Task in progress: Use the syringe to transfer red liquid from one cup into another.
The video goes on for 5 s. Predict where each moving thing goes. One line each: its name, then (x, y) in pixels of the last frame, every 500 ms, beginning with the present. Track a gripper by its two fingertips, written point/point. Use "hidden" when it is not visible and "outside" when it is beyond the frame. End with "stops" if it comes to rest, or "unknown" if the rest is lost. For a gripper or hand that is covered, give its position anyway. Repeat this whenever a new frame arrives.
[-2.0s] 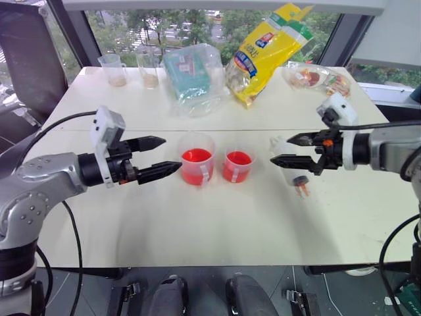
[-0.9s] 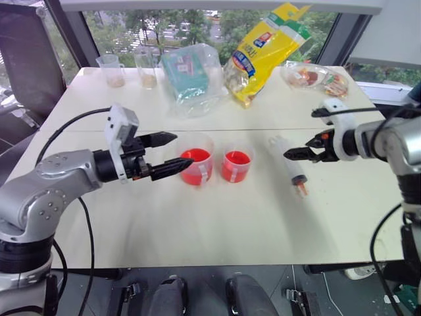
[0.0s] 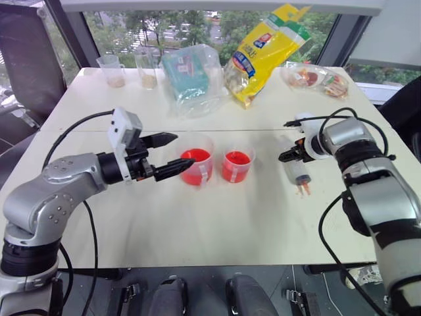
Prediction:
clear plastic syringe: (292, 163) (276, 135) (231, 101) (195, 117) (193, 137) (193, 138) (193, 139) (193, 138) (192, 135) (191, 133) (193, 127)
left gripper: (195, 161)/(178, 136) (188, 147)/(171, 124) (179, 129)/(161, 108) (184, 131)/(167, 108) (199, 133)/(183, 110) (203, 133)/(188, 114) (200, 125)/(192, 116) (198, 117)/(194, 114) (196, 110)/(192, 107) (195, 107)/(189, 102) (199, 110)/(185, 95)
right gripper: (278, 159)/(295, 151) (260, 131)/(276, 123) (215, 96)/(232, 87) (181, 112)/(200, 102) (182, 136)/(200, 123) (183, 139)/(200, 127) (181, 140)/(199, 129) (180, 140)/(198, 130) (179, 138)/(197, 128) (179, 137)/(197, 127) (181, 132)/(200, 122)

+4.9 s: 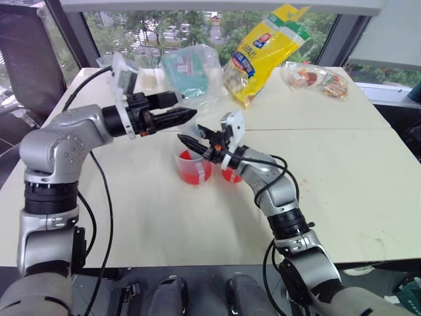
clear plastic syringe: (189, 129) (210, 120) (231, 111) (243, 108) (241, 112) (241, 114) (239, 117) (239, 119) (245, 114) (251, 105) (273, 98)
left gripper: (197, 111)/(183, 97) (206, 105)/(191, 89) (216, 100)/(200, 81) (236, 95)/(221, 74) (260, 91)/(245, 71) (258, 83)/(250, 74) (252, 83)/(248, 80) (251, 87)/(247, 84) (253, 97)/(242, 84) (225, 109)/(209, 88) (201, 126)/(184, 106)
right gripper: (177, 134)/(196, 124) (197, 123)/(217, 114) (217, 112)/(238, 104) (228, 107)/(249, 100) (227, 112)/(248, 104) (227, 115)/(248, 107) (224, 117)/(245, 108) (224, 115)/(245, 107) (231, 110)/(251, 100) (237, 98)/(258, 90) (258, 90)/(280, 81)

